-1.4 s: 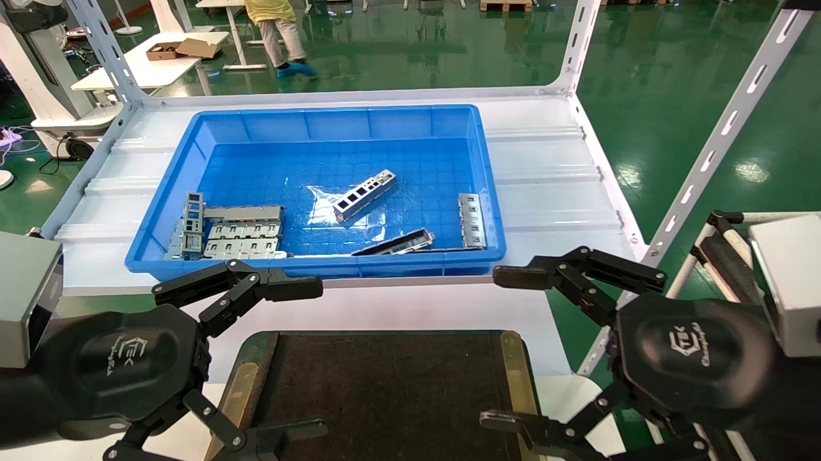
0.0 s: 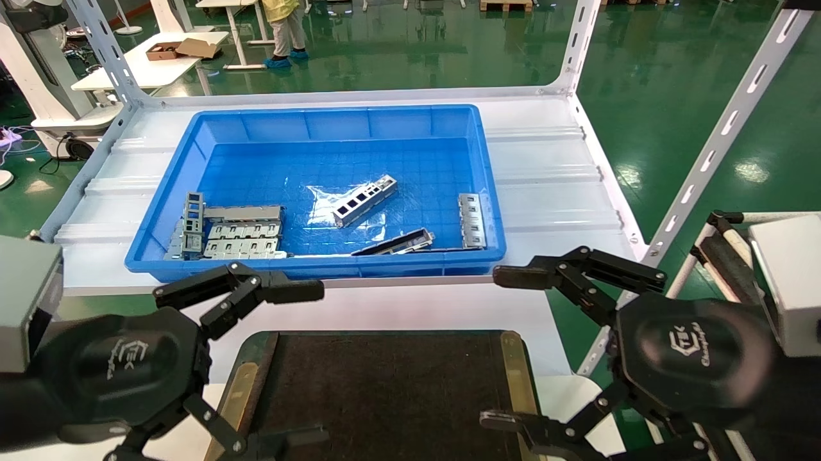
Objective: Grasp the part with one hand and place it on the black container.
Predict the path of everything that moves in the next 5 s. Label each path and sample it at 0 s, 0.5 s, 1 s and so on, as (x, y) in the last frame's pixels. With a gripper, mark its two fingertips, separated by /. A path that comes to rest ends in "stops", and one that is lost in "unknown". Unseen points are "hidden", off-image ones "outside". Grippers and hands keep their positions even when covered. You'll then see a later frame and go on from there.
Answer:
perforated silver metal bracket: (366, 201) (366, 204) (366, 205) (366, 205) (366, 205) (366, 205) (363, 204) (362, 198) (366, 184) (370, 170) (374, 199)
robot's left gripper: (307, 414)/(306, 301) (328, 352)/(316, 262) (359, 248)/(335, 193) (371, 215)/(343, 177) (362, 212)/(332, 180) (354, 206)/(323, 178) (356, 209)/(332, 188) (360, 213)/(350, 204) (365, 216)/(359, 210) (367, 199)/(360, 193) (370, 154)/(363, 149)
robot's right gripper: (493, 419)/(493, 274) (493, 419)/(493, 274) (493, 419)/(493, 274) (493, 419)/(493, 274) (493, 419)/(493, 274) (490, 415)/(491, 276) (477, 392)/(479, 290) (466, 359)/(468, 315) (465, 341)/(465, 331) stops

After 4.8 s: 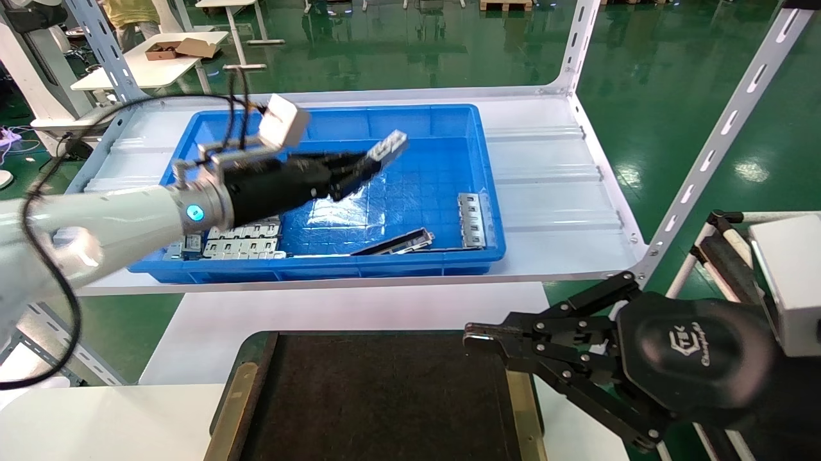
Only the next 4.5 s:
perforated silver metal bracket: (372, 161) (376, 256) (380, 351) (382, 422) (372, 398) (371, 384) (374, 386) (378, 389) stops
robot's left gripper: (370, 167)/(363, 161) (373, 182)/(367, 176) (373, 333)/(369, 324) (368, 414)/(362, 408) (365, 395)/(357, 394) (369, 386)/(362, 387) (372, 388)/(365, 389) (374, 388)/(365, 390) (382, 380)/(364, 380) (406, 404)/(372, 390)
robot's right gripper: (465, 340)/(465, 333) (465, 340)/(465, 333) (465, 340)/(465, 333) (465, 340)/(465, 333) (465, 340)/(465, 333) (465, 340)/(465, 333) (465, 340)/(465, 333) (465, 341)/(465, 331) (466, 358)/(468, 316) (477, 392)/(479, 290)

